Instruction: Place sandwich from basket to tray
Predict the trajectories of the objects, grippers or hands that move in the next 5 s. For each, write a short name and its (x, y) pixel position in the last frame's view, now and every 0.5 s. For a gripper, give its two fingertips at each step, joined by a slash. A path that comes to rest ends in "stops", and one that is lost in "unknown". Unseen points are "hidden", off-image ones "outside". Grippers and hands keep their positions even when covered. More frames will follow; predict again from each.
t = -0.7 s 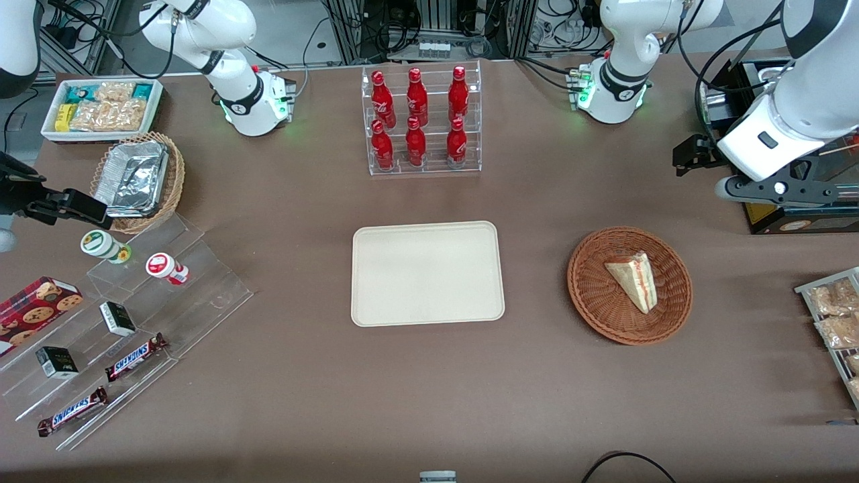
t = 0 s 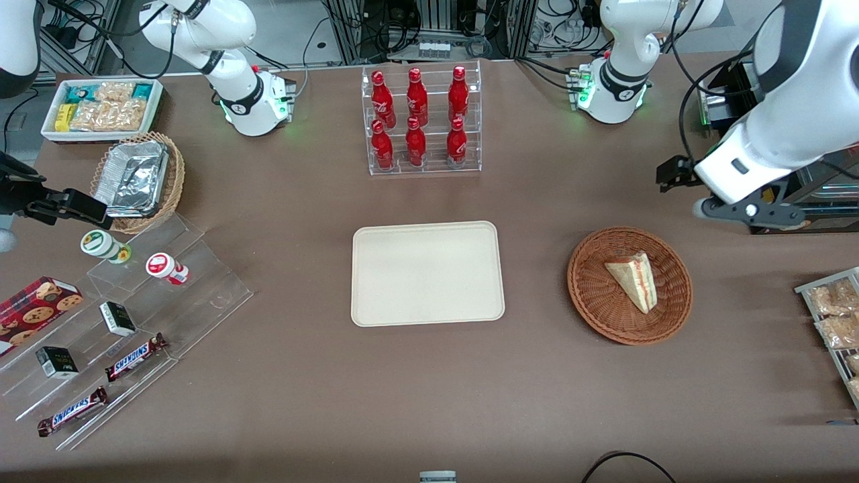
triangular sandwich: (634, 280) (634, 280) (634, 280) (634, 280) (634, 280) (634, 280) (634, 280) (634, 280) (634, 279) (635, 269) (595, 270)
gripper: (664, 188)/(717, 193) (644, 223)/(690, 227) (639, 242)/(681, 245) (630, 250)/(670, 253) (629, 262)/(666, 255) (629, 272)/(660, 254) (624, 275)/(653, 256) (618, 280)/(647, 262) (628, 271)/(640, 264) (634, 258)/(643, 254) (595, 255)/(603, 254)

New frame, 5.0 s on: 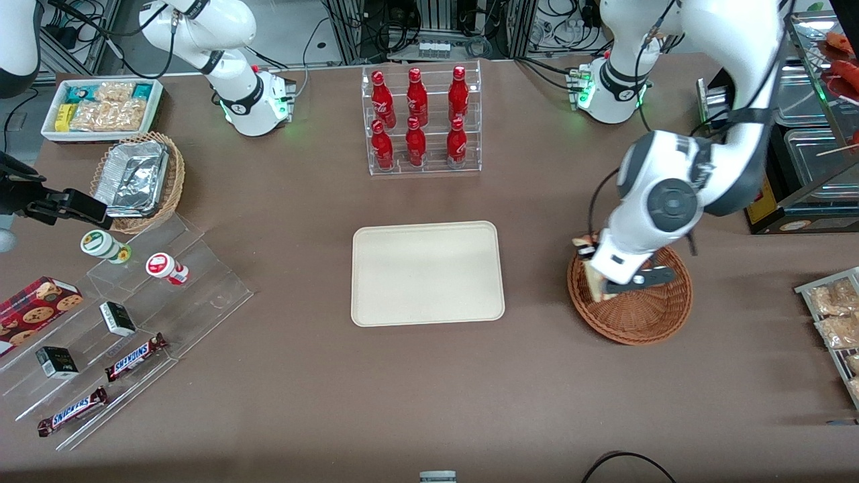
triangular sandwich: (596, 270) (539, 269) (482, 268) (438, 268) (426, 269) stops
gripper: (596, 255)/(604, 254) (533, 256)/(541, 255) (470, 255)/(477, 254) (430, 256)/(437, 255) (425, 259)/(431, 258) (422, 259)/(434, 257) (406, 260)/(440, 254) (400, 257)/(438, 250) (426, 251)/(467, 247) (484, 256)/(528, 255) (549, 251)/(595, 254)

